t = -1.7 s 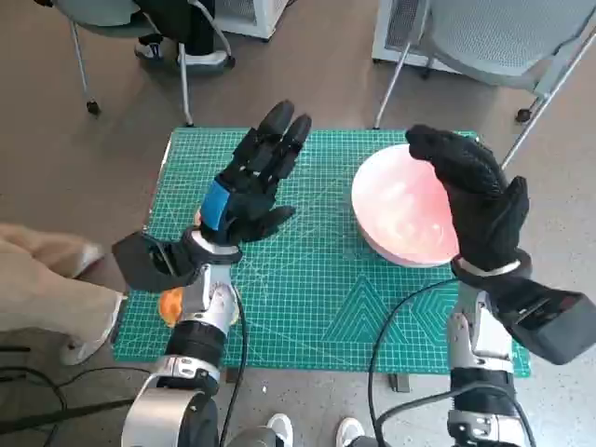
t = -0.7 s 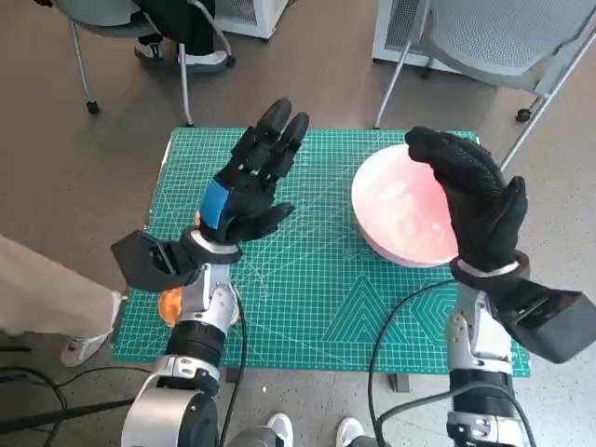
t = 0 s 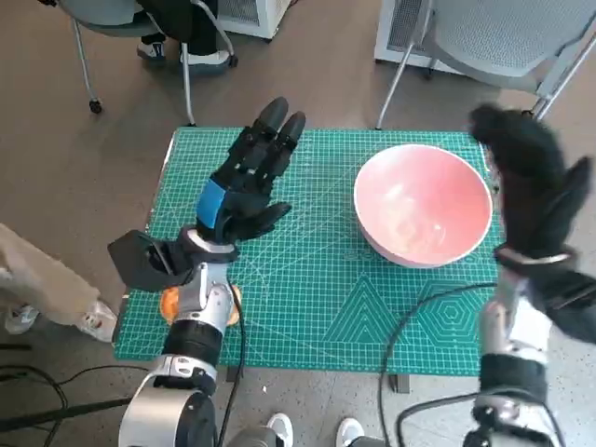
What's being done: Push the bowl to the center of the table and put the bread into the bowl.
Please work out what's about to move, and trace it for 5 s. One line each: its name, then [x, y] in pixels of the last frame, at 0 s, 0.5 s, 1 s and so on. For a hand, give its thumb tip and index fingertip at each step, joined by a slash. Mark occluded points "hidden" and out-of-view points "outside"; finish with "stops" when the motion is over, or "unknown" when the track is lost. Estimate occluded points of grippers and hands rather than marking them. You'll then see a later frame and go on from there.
pink bowl: [420, 206] [420, 206] [420, 206] [420, 206] [420, 206] [415, 206] [399, 207] [376, 208] [354, 210] [340, 213] [332, 214]
left robot hand: [290, 206]/[302, 114] [287, 206]/[300, 114] [285, 206]/[298, 114] [284, 206]/[298, 115] [283, 207]/[294, 115] [282, 204]/[293, 112] [282, 204]/[292, 112] [281, 205]/[292, 112] stops
right robot hand: [587, 158]/[475, 113] [591, 154]/[510, 121] [594, 150]/[546, 129] [592, 155]/[544, 148] [583, 167]/[535, 161] [553, 165]/[508, 161] [521, 164]/[480, 162] [492, 161]/[452, 160] [465, 156]/[428, 156] [446, 154]/[410, 155] [438, 152]/[403, 153]

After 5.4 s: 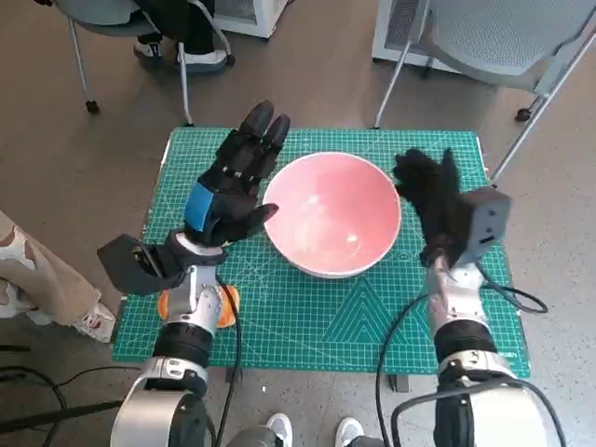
left robot hand: [277, 207]/[287, 116] [274, 207]/[283, 116] [271, 208]/[280, 115] [208, 229]/[213, 116] [161, 290]/[176, 175] [163, 324]/[186, 222] [175, 350]/[205, 263] [177, 347]/[214, 275] [177, 345]/[211, 273] [181, 341]/[212, 266] [185, 339]/[215, 260]
right robot hand: [449, 149]/[412, 150] [467, 142]/[394, 121] [469, 147]/[377, 114] [472, 146]/[376, 110] [465, 145]/[370, 110] [459, 145]/[365, 113] [454, 147]/[361, 117] [458, 149]/[364, 117] [456, 154]/[362, 122] stops

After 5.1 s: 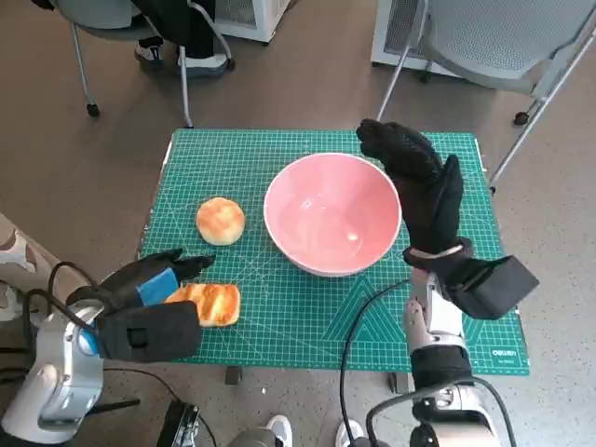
long striped bread: [198, 305] [198, 305] [198, 305] [199, 305] [202, 303] [198, 310] [201, 306] [213, 219] [280, 184] [336, 183] [347, 185]
left robot hand: [186, 339]/[215, 259] [194, 335]/[224, 261] [197, 334]/[227, 265] [198, 332]/[229, 273] [198, 327]/[228, 284] [193, 330]/[224, 294] [189, 329]/[228, 288] [205, 248]/[244, 192] [266, 208]/[317, 163] [319, 199]/[366, 166] [332, 198]/[374, 168]
right robot hand: [453, 156]/[361, 124] [453, 155]/[361, 124] [453, 157]/[362, 126] [453, 159]/[362, 127] [453, 159]/[362, 128] [452, 161]/[360, 129] [454, 160]/[363, 129] [457, 162]/[366, 130] [468, 163]/[373, 130] [504, 169]/[408, 129] [523, 176]/[425, 131]

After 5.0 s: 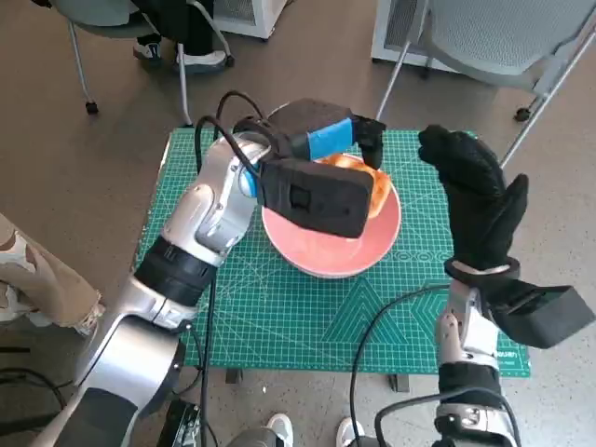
long striped bread: [347, 185] [335, 199] [323, 214] [325, 220] stops
left robot hand: [332, 198]/[374, 168] [327, 201]/[375, 157] [325, 200]/[373, 131] [295, 191]/[334, 108] [238, 189]/[261, 102] [217, 205]/[232, 125] [221, 221]/[239, 155] [227, 235]/[247, 172] [226, 243]/[245, 181] [224, 248]/[242, 188] [224, 251]/[240, 191]
right robot hand: [523, 176]/[425, 131] [530, 175]/[431, 129] [528, 176]/[430, 130] [522, 176]/[424, 132] [510, 175]/[414, 134] [500, 176]/[404, 137] [501, 176]/[404, 138] [503, 177]/[406, 139] [507, 178]/[409, 140] stops

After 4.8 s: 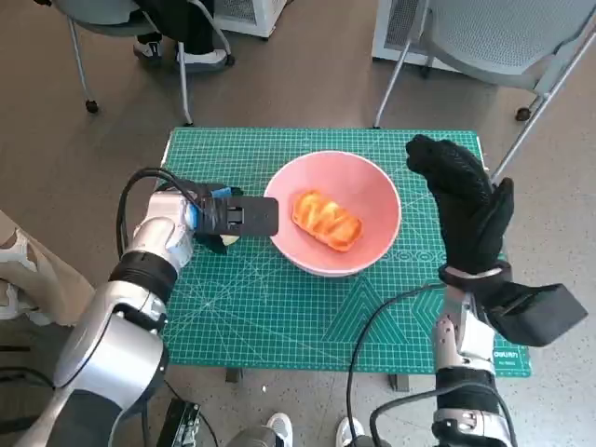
round bread bun: [220, 221] [220, 221] [217, 220] [214, 222] [228, 165] [255, 149] [289, 159] [324, 170] [332, 221] [324, 244] [324, 244]
left robot hand: [224, 252]/[242, 192] [223, 249]/[237, 191] [222, 242]/[237, 192] [219, 242]/[234, 193] [223, 189]/[248, 145] [245, 174]/[277, 132] [280, 184]/[314, 143] [314, 194]/[352, 153] [317, 206]/[368, 148] [324, 210]/[375, 121] [316, 172]/[322, 44]
right robot hand: [508, 179]/[410, 141] [508, 180]/[411, 141] [508, 180]/[411, 141] [508, 180]/[411, 142] [507, 178]/[409, 141] [509, 178]/[410, 140] [512, 178]/[414, 140] [515, 179]/[418, 140] [521, 181]/[424, 139] [529, 181]/[430, 137] [547, 167]/[436, 119]

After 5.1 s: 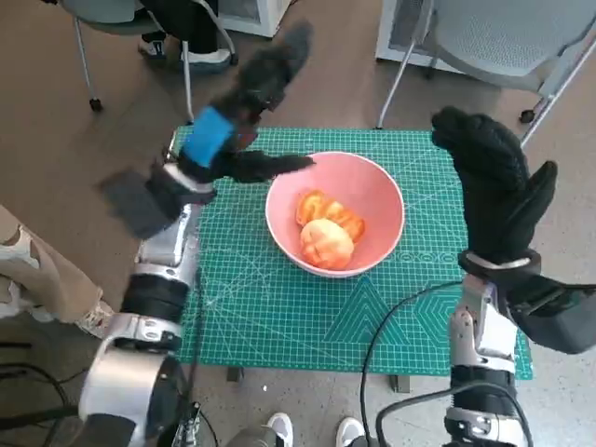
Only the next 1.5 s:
left robot hand: [314, 162]/[308, 27] [289, 176]/[297, 70] [295, 181]/[307, 81] [300, 185]/[315, 90]
right robot hand: [551, 163]/[438, 115] [531, 144]/[410, 96] [527, 147]/[407, 101] [523, 149]/[405, 105]

